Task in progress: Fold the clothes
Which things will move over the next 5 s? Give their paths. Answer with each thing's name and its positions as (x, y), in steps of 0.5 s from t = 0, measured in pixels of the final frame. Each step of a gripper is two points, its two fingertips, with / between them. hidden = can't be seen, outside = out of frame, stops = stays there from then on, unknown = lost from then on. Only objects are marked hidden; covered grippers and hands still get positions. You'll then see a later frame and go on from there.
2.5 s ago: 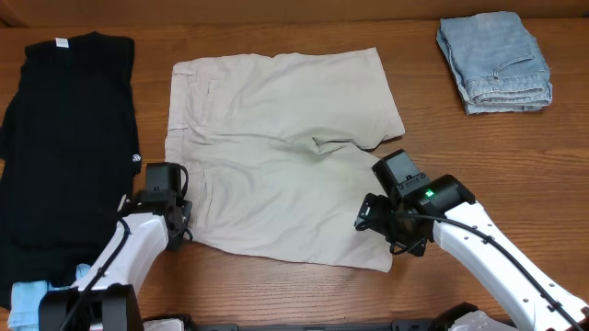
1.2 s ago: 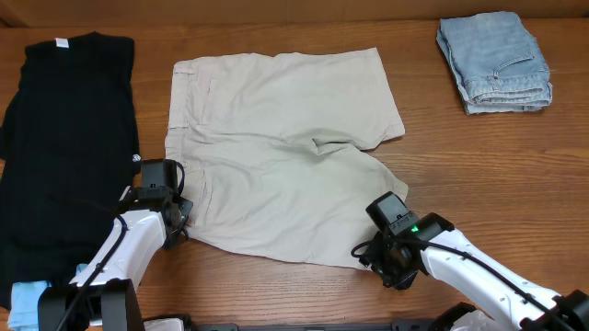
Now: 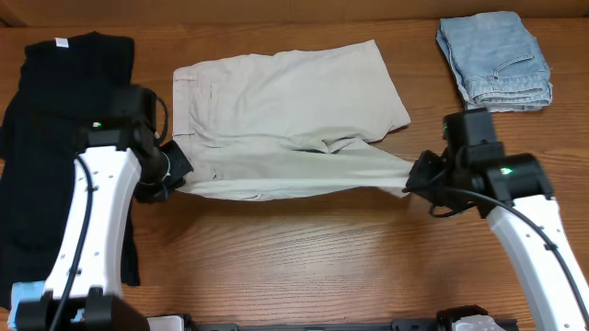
beige shorts: (286, 129) (289, 159) (286, 165) (283, 163) (280, 162) (279, 162) (279, 162) (307, 171) (330, 178) (335, 178) (335, 178)
robot's left gripper: (176, 185)/(177, 184) (158, 208)/(159, 207) (156, 212)/(157, 211) (168, 180)/(169, 179) (153, 163)/(185, 133) (143, 150)/(185, 123) (144, 138)/(186, 113) (148, 140)/(190, 116) (155, 141)/(198, 122) (193, 182)/(233, 175) (206, 183)/(242, 180)
robot's right gripper: (417, 182)/(418, 183) (440, 210)/(441, 211) (427, 173)/(428, 174) (395, 129)/(396, 129) (374, 93)/(413, 100) (378, 142)/(418, 150) (378, 155)/(402, 159) (404, 184)/(405, 184) (436, 180)/(455, 197) (437, 145)/(472, 166) (427, 143)/(463, 161)

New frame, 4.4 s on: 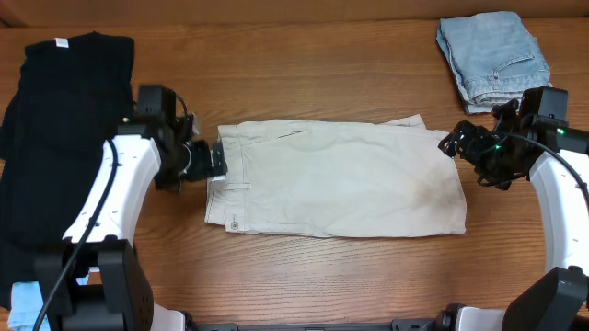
beige shorts: (335, 178) (335, 178) (366, 184) (395, 191) (363, 185) (320, 166) (288, 143) (316, 148) (343, 155) (360, 153) (360, 148)
robot's left gripper: (187, 179)/(228, 169) (204, 183)/(240, 179) (220, 177)/(253, 174) (288, 193)/(288, 193) (258, 175)/(259, 175) (216, 119)/(217, 119) (220, 114)/(221, 114) (280, 113)/(281, 113) (341, 130)/(342, 130) (369, 125)/(381, 126) (358, 106)/(401, 111)
robot's right gripper: (439, 145)/(474, 168) (427, 143)/(463, 161) (427, 142)/(462, 161) (431, 144)/(458, 158) (433, 146)/(449, 155) (407, 164)/(407, 164) (377, 170)/(377, 170) (379, 171)/(380, 171) (377, 167)/(377, 167) (394, 162)/(394, 162) (422, 137)/(437, 151)

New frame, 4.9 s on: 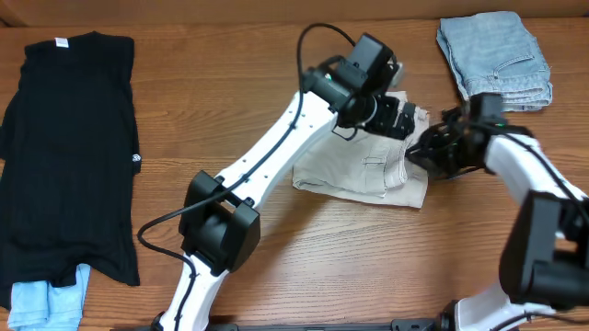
beige shorts: (360, 148) (360, 147) (360, 145) (343, 142) (325, 139) (373, 87) (451, 39) (479, 22) (489, 32) (495, 51) (496, 52)
robot's left gripper: (368, 117)/(410, 123) (296, 84)/(341, 84) (263, 87)/(310, 88) (262, 89)/(308, 90) (261, 89)/(308, 90) (261, 89)/(308, 90) (261, 89)/(308, 90) (261, 89)/(308, 90) (264, 80)/(311, 82) stops
robot's right gripper: (409, 151)/(413, 156) (393, 139)/(428, 153) (393, 149)/(432, 162) (382, 147)/(408, 158) (358, 136)/(359, 137) (392, 71)/(392, 73) (480, 10)/(480, 11) outside (512, 36)/(512, 37) (504, 74)/(515, 108) (514, 26)/(557, 38)

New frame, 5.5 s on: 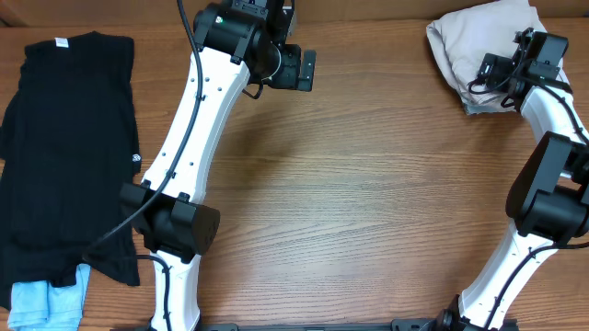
robot's left gripper: (264, 76)/(310, 78) (263, 76)/(310, 78) (263, 76)/(310, 78) (263, 76)/(310, 78) (263, 76)/(309, 78) (263, 76)/(309, 78) (263, 76)/(309, 78) (263, 76)/(309, 78) (252, 71)/(302, 75) (190, 94)/(241, 111) (162, 177)/(212, 188)
robot's right gripper: (486, 68)/(527, 78) (516, 37)/(565, 52) (583, 21)/outside (553, 42)/outside (425, 154)/(477, 145) (402, 194)/(448, 182) stops

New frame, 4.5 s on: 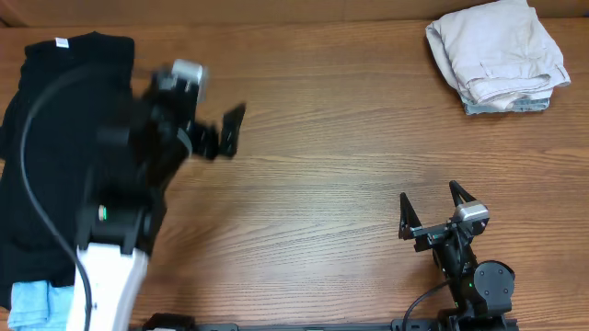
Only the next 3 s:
robot's left gripper: (190, 94)/(241, 111) (162, 177)/(212, 188) (157, 192)/(207, 197) stops

